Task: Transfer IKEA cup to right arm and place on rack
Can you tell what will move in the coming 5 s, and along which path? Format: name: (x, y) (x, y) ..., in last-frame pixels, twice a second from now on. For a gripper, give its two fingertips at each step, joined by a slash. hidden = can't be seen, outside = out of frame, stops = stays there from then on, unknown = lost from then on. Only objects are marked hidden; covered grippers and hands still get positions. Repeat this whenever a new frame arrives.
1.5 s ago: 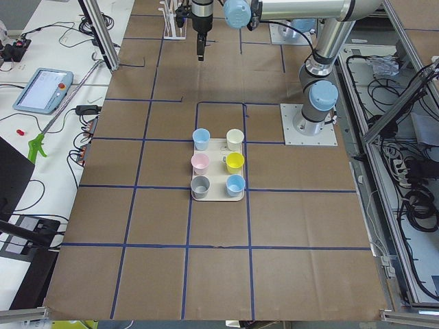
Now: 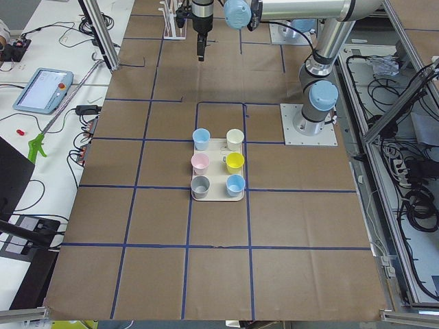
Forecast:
light blue cup: (201, 139) (201, 139) (201, 139) (201, 139) (201, 139) (201, 139) (201, 139) (197, 132) (189, 117) (180, 101) (172, 76)
robot's left gripper: (201, 61)/(203, 47) (201, 65)/(204, 52) (202, 93)/(204, 77) (198, 113)/(199, 97) (196, 130)/(197, 114) (202, 136)/(203, 121) (204, 138)/(205, 124) (204, 136)/(204, 131) (200, 128)/(200, 128) (188, 107)/(188, 106) (174, 66)/(174, 66)
robot's right gripper: outside outside outside outside outside outside (216, 0)/outside (206, 10)/(206, 7) (194, 10)/(198, 13) outside/(203, 10) outside/(211, 5)

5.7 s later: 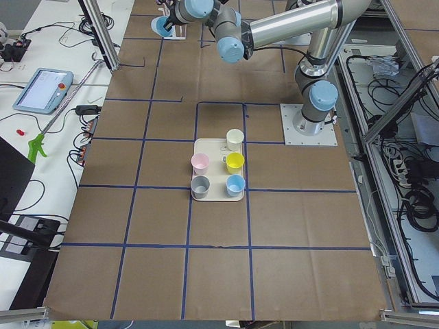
light blue cup: (161, 26) (174, 24) (187, 23) (191, 21) stops
robot's left gripper: (169, 21)/(169, 21) (182, 25)/(183, 25) (196, 22)/(196, 22) (199, 21)/(200, 20) (200, 21)/(200, 21) (200, 21)/(200, 21) (200, 21)/(200, 21) (200, 21)/(200, 21) (200, 21)/(200, 21) (198, 21)/(200, 20) (192, 26)/(206, 16)
robot's right gripper: outside/(212, 5) outside/(212, 7) outside/(213, 11) (204, 4)/(213, 19) (196, 7)/(205, 22) (188, 8)/(198, 23) (183, 12)/(193, 27) (183, 14)/(193, 28) stops

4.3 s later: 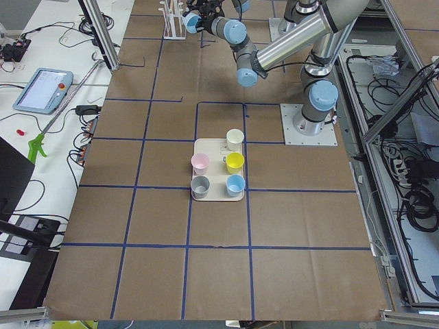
light blue cup: (191, 22) (191, 21) (191, 21) (184, 13) (177, 5) hidden hidden hidden hidden hidden (161, 8)
robot's left gripper: (200, 21)/(200, 21) (194, 24)/(204, 17) (185, 32)/(199, 20) (176, 44)/(188, 30) (164, 58)/(171, 41) (168, 58)/(170, 42) (193, 55)/(194, 41) (204, 57)/(205, 42) (222, 83)/(222, 68) (233, 107)/(233, 91) (233, 123)/(233, 107)
robot's right gripper: (184, 18)/(191, 29) (184, 17)/(191, 28) (183, 16)/(190, 27) (176, 7)/(183, 18) outside/(173, 4) outside outside outside outside (155, 3)/outside (156, 6)/(157, 1)

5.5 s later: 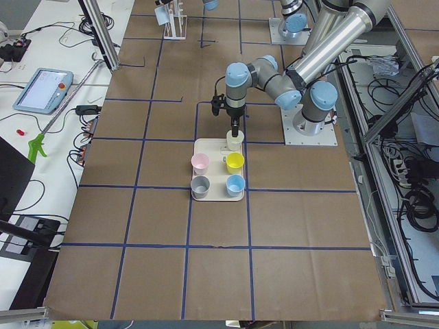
cream cup: (235, 140) (235, 140) (235, 140) (226, 135) (216, 129) (188, 97) (166, 66) (167, 49) (168, 32) (175, 23) (185, 19)
robot's left gripper: (235, 136)/(235, 121) (236, 140)/(236, 124) (238, 140)/(238, 129) (236, 135)/(236, 135) (220, 125)/(220, 125) (188, 92)/(188, 92) (167, 52)/(167, 51) (162, 32)/(163, 31) (172, 23)/(173, 23) (185, 21)/(186, 21) (194, 18)/(195, 18)
robot's right gripper: (156, 4)/outside outside outside outside outside/(192, 1) outside/(195, 5) outside/(199, 9) outside/(199, 9) outside/(199, 10) outside/(199, 11) outside/(199, 15)

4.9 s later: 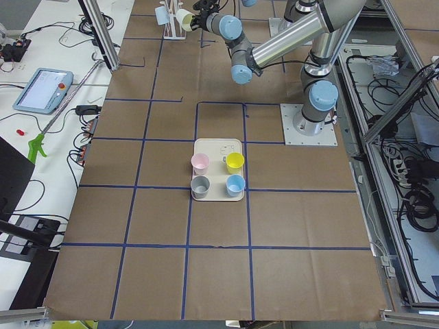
cream cup: (185, 19) (187, 19) (187, 19) (187, 19) (187, 19) (187, 19) (187, 20) (187, 20) (188, 19) (188, 19) (179, 10)
robot's left gripper: (194, 18)/(194, 18) (195, 18)/(196, 18) (195, 18)/(196, 18) (195, 18)/(196, 18) (195, 18)/(196, 18) (195, 18)/(196, 18) (195, 18)/(196, 18) (195, 18)/(196, 18) (192, 20)/(199, 14) (187, 26)/(201, 13) (179, 36)/(191, 22)
robot's right gripper: outside/(199, 15) (190, 3)/(198, 20) (185, 9)/(195, 25) (179, 9)/(189, 26) (178, 11)/(188, 26) (178, 13)/(188, 28) (178, 14)/(188, 29) (178, 15)/(187, 29) (179, 17)/(186, 28) (179, 16)/(186, 28) (172, 8)/(179, 21)

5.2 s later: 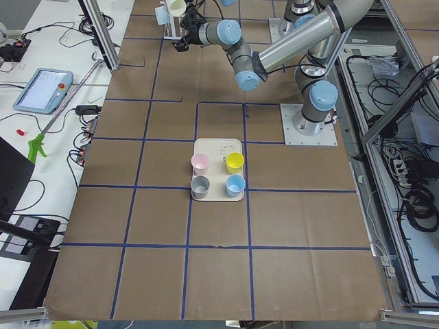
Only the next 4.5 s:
cream cup: (176, 6) hidden hidden hidden hidden hidden hidden hidden hidden (164, 2)
robot's left gripper: (174, 44)/(184, 29) (162, 53)/(167, 36) (183, 58)/(185, 43) (198, 59)/(199, 44) (204, 60)/(204, 46) stops
robot's right gripper: outside/(173, 12) outside outside outside outside outside outside outside outside outside

